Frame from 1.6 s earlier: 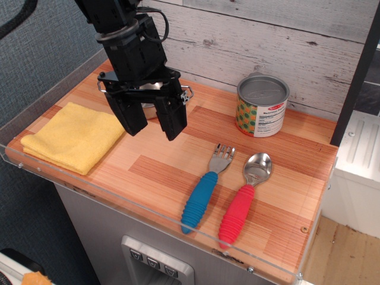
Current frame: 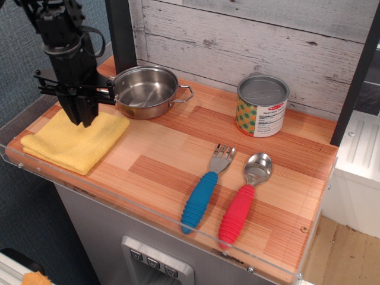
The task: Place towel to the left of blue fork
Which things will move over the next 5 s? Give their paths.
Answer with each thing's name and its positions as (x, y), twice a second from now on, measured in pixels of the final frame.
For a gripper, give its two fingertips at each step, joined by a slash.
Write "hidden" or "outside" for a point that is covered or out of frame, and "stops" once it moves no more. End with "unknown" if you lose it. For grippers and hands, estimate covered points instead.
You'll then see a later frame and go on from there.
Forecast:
folded yellow towel: (76, 137) (76, 137) (78, 140) (83, 144) (103, 153) (122, 162) (136, 164) (146, 166) (145, 168) (143, 168) (141, 167)
black robot gripper: (78, 123)/(87, 126) (76, 131)/(82, 133) (78, 138)/(84, 140) (85, 146)/(91, 148) (104, 154)/(110, 156) (123, 162)/(129, 164) (137, 164)/(143, 166) (146, 165)/(153, 167) (145, 167)/(156, 170) (139, 153)/(164, 159) (132, 132)/(170, 139)

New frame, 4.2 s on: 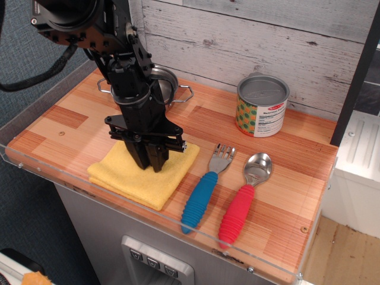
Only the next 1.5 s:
black robot gripper: (145, 168)/(157, 171) (135, 144)/(168, 150) (131, 125)/(169, 131) (122, 94)/(163, 99)

